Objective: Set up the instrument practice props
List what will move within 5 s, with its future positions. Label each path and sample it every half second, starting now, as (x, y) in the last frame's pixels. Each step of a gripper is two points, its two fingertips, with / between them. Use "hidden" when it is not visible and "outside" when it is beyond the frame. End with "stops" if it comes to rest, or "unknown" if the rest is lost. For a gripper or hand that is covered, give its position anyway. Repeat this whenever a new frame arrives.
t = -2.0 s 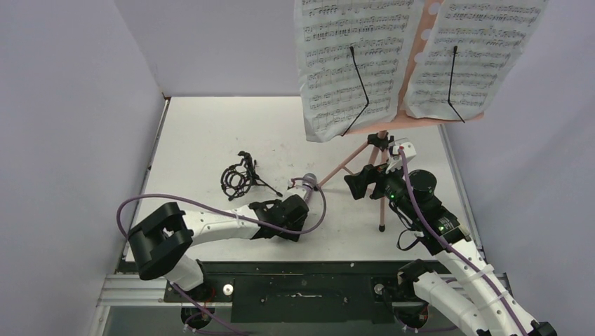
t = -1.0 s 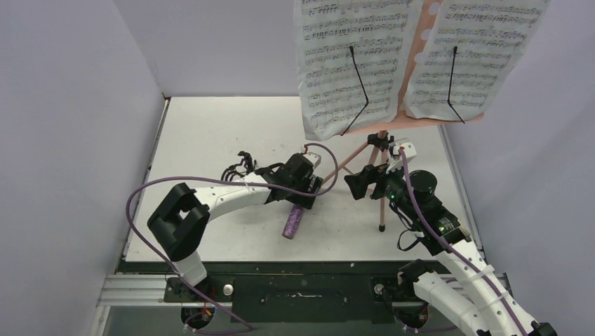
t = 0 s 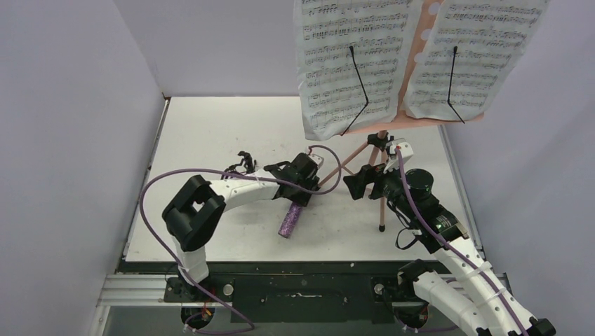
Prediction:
purple glitter microphone: (297, 204) (289, 192) (263, 168) (225, 138) (205, 144) (210, 164) (246, 162) (264, 153) (275, 159) (293, 194) (311, 211)
black tripod microphone stand: (244, 176) (244, 176) (244, 176) (244, 176) (245, 176) (248, 177) (259, 176) (261, 170) stops
robot's left gripper: (297, 197)/(305, 201) (293, 182)/(301, 185) (270, 162)/(276, 165) (226, 127)/(235, 127) (180, 144)/(191, 140) (204, 159)/(215, 157) (239, 155)/(250, 156) (259, 146)/(270, 147) (271, 149)/(281, 152) (294, 188)/(300, 195) (317, 203)/(321, 212)
robot's right gripper: (345, 177)/(367, 170) (342, 178)/(364, 171) (338, 179)/(358, 171) (337, 179)/(357, 172) (335, 180)/(355, 172) (335, 179)/(354, 172) (336, 179)/(355, 171) (338, 181)/(357, 173) (338, 182)/(357, 174) (330, 185)/(347, 173) (317, 197)/(324, 182)

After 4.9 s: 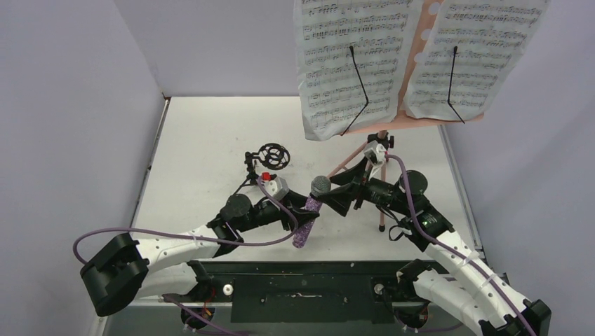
purple glitter microphone: (311, 211) (317, 211) (319, 210) (318, 209) (318, 210) (314, 206) (291, 177) (266, 146) (270, 122) (277, 121) (285, 126)
robot's left gripper: (315, 202)/(318, 211) (320, 204)/(323, 212) (322, 203)/(326, 211) (321, 202)/(324, 211) (321, 202)/(325, 211) (317, 199)/(321, 208) (286, 167)/(291, 174) (265, 139)/(273, 146) (268, 112)/(277, 119) (274, 108)/(283, 115) (286, 119)/(294, 127)
robot's right gripper: (318, 196)/(327, 180) (309, 201)/(317, 188) (307, 203)/(318, 186) (311, 197)/(321, 184) (311, 197)/(325, 180) (315, 195)/(330, 177) (316, 194)/(332, 177) (316, 195)/(332, 177) (317, 195)/(333, 178) stops

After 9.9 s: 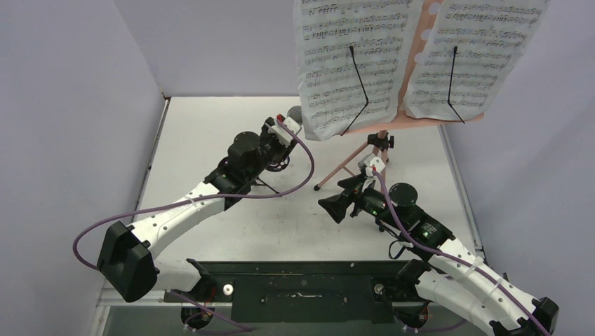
purple glitter microphone: (283, 136) (282, 138) (281, 141) (279, 144) (278, 147) (277, 150) stops
robot's left gripper: (285, 127)/(293, 135) (283, 130)/(291, 137) (281, 134)/(289, 141) (279, 137)/(287, 143) (276, 140)/(285, 145) (274, 143)/(283, 149) (269, 143)/(287, 155) (271, 135)/(295, 150) (276, 117)/(301, 130) (274, 117)/(295, 125) (269, 120)/(295, 130)

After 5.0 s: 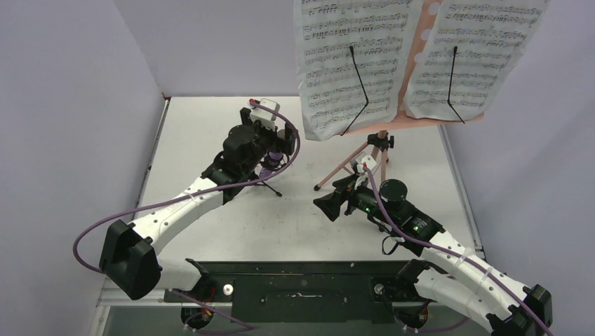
robot's left gripper: (269, 120)/(296, 129) (252, 117)/(276, 122) (236, 135)/(258, 136) (223, 162)/(247, 162) (202, 166)/(229, 163) (185, 174)/(212, 166) (186, 182)/(212, 172) (189, 191)/(214, 183) (189, 190)/(215, 183) (196, 185)/(222, 183) (197, 172)/(222, 170)
robot's right gripper: (314, 200)/(331, 184) (314, 200)/(331, 184) (323, 186)/(345, 173) (351, 170)/(378, 166) (382, 155)/(408, 159) (395, 153)/(420, 162) (399, 164)/(423, 175) (408, 174)/(430, 188) (406, 188)/(428, 201) (402, 182)/(425, 192) (392, 168)/(416, 174)

